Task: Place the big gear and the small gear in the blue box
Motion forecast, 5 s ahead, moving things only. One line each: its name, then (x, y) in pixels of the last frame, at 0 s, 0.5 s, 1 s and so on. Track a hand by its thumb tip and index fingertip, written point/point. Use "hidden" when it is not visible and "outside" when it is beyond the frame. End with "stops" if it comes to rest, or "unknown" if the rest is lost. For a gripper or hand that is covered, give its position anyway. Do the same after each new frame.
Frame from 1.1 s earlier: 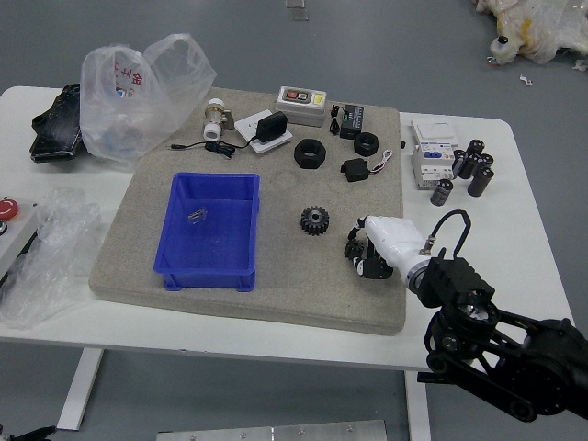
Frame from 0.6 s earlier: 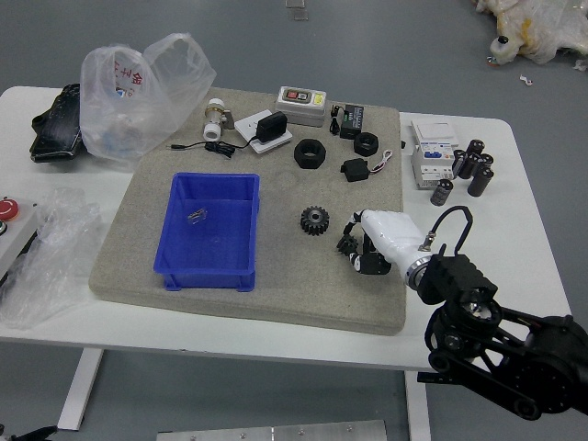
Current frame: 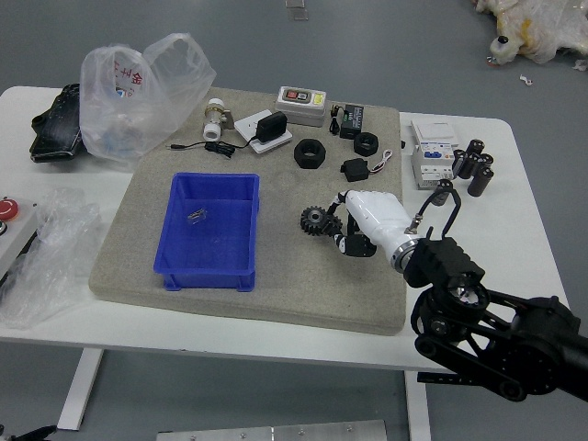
small black gear: (331, 225) (265, 198) (225, 197) (220, 211) (223, 225) (226, 233) (222, 243) (211, 261) (201, 267) stops
right robot hand: (335, 235)/(329, 215) (271, 208)/(260, 187) (233, 206)/(218, 187) (229, 218)/(213, 201) (231, 232)/(216, 216) (233, 239)/(219, 223) (231, 245)/(217, 224) (226, 252)/(210, 220) (222, 233)/(207, 193) (241, 184)/(234, 138) (294, 222)/(291, 169)

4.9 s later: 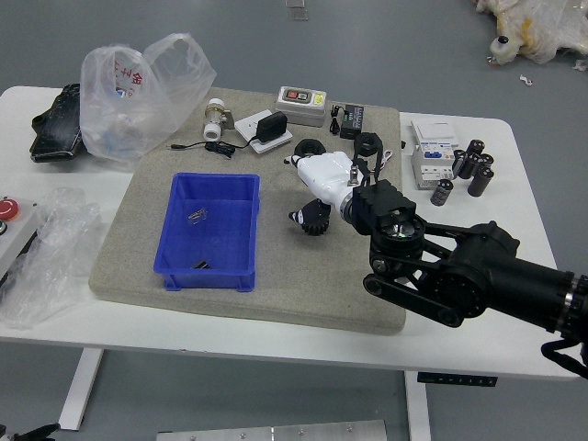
big black gear: (314, 220) (314, 220) (312, 223) (283, 193) (208, 222) (207, 232) (208, 234) (193, 238) stops
right robot hand: (291, 215)/(286, 162) (306, 251)/(311, 196) (301, 235)/(308, 209) (274, 209)/(277, 178) (202, 242)/(198, 208) (202, 251)/(197, 216) (206, 247)/(189, 184) (214, 229)/(196, 165) (275, 153)/(284, 92) (350, 115)/(387, 59) (418, 102)/(443, 61)

